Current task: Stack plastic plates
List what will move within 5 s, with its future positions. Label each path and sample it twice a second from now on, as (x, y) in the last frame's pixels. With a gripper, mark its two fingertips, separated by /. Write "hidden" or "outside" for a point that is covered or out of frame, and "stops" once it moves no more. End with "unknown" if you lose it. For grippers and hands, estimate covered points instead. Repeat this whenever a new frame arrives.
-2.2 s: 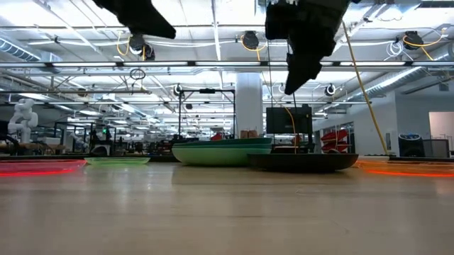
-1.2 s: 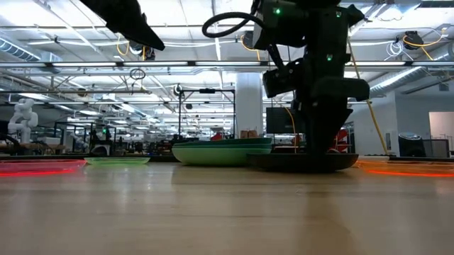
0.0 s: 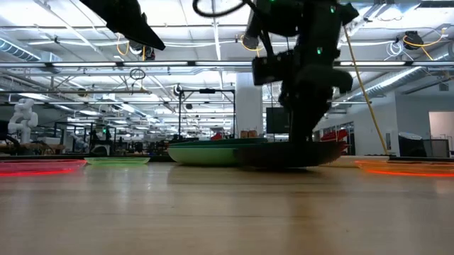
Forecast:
black plate: (290, 155) (262, 117) (232, 111) (217, 128) (215, 142) stops
beige plate: (347, 161) (347, 161) (347, 161) (347, 161) (347, 161) (347, 161) (347, 161) (347, 161) (347, 161) (347, 161) (329, 144)
robot's right gripper: (302, 148)/(301, 148) (287, 91)/(287, 91) (243, 98)/(243, 98) (231, 130)/(231, 130) (227, 131)/(226, 128) (257, 109)/(257, 109) (301, 108)/(304, 109) (321, 146)/(326, 145) (325, 157)/(331, 155) (326, 160)/(328, 160) (324, 138)/(324, 138)

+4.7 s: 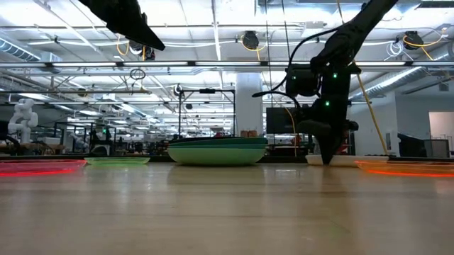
beige plate: (347, 161) (317, 132) (263, 117) (239, 128) (236, 132) (234, 133) (230, 134) (226, 135) hidden hidden hidden
robot's right gripper: (328, 158)/(328, 158) (309, 124)/(309, 124) (252, 106)/(252, 106) (243, 123)/(243, 123) (243, 122)/(243, 121) (243, 118)/(244, 117) (238, 125)/(238, 125) (229, 137)/(229, 137) (224, 128)/(224, 128) (257, 112)/(257, 112) (298, 112)/(298, 112)

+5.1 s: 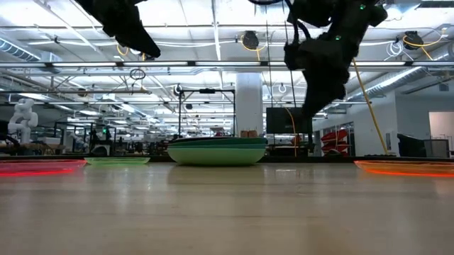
translucent orange plate: (415, 169) (415, 169) (415, 169) (363, 144) (311, 118) (263, 107) (221, 115) (216, 123) hidden hidden hidden
robot's left gripper: (160, 56)/(159, 53) (160, 55)/(159, 53) (160, 55)/(159, 53) (160, 55)/(159, 53) (160, 55)/(159, 53) (164, 51)/(163, 49) (165, 50)/(163, 48) (163, 52)/(162, 50) (159, 57)/(157, 55) (148, 67)/(147, 65) (126, 80)/(125, 78)
robot's right gripper: (307, 115)/(307, 116) (367, 136)/(373, 136) (381, 162)/(386, 160) (382, 162)/(383, 162) (328, 118)/(328, 118) (267, 87)/(267, 87) (239, 108)/(239, 108) (236, 121)/(235, 120) (246, 125)/(245, 123) (255, 108)/(254, 108) (267, 88)/(266, 88)

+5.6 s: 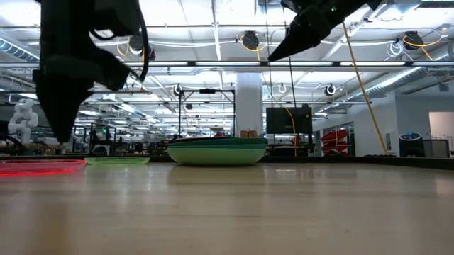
translucent pink plate: (31, 167) (31, 167) (33, 166) (49, 158) (103, 142) (157, 126) (201, 115) (205, 123) (207, 129) (208, 135) (208, 137)
robot's left gripper: (62, 139)/(64, 140) (67, 144)/(72, 145) (58, 167)/(61, 171) (62, 169)/(62, 170) (93, 131)/(93, 131) (152, 97)/(152, 97) (192, 109)/(192, 109) (196, 113)/(196, 113) (201, 111)/(200, 112) (182, 119)/(181, 120) (200, 116)/(199, 115)
robot's right gripper: (272, 59)/(272, 59) (274, 63)/(273, 64) (273, 63)/(273, 63) (273, 63)/(273, 63) (276, 66)/(275, 66) (283, 72)/(282, 73) (288, 76)/(287, 77) (288, 76)/(287, 77) (288, 76)/(287, 77) (287, 76)/(286, 77) (284, 73)/(283, 74)

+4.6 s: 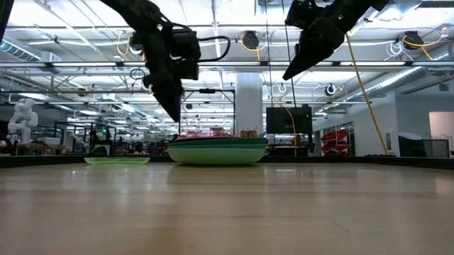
robot's left gripper: (178, 121)/(177, 120) (204, 125)/(204, 124) (201, 144)/(202, 144) (171, 125)/(171, 124) (130, 131)/(131, 130) (123, 136)/(125, 136) (116, 145)/(118, 145) (114, 153)/(116, 153) (111, 152)/(112, 153) (109, 152)/(112, 153) (108, 158)/(115, 159)

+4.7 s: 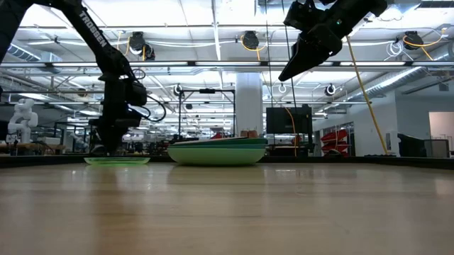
robot's left gripper: (108, 152)/(113, 153) (109, 158)/(116, 159) (111, 159)/(117, 159) (112, 159)/(119, 159) (114, 159)/(121, 159) (114, 159)/(121, 160) (114, 159)/(120, 160) (114, 159)/(120, 160) (110, 164)/(116, 165) stops

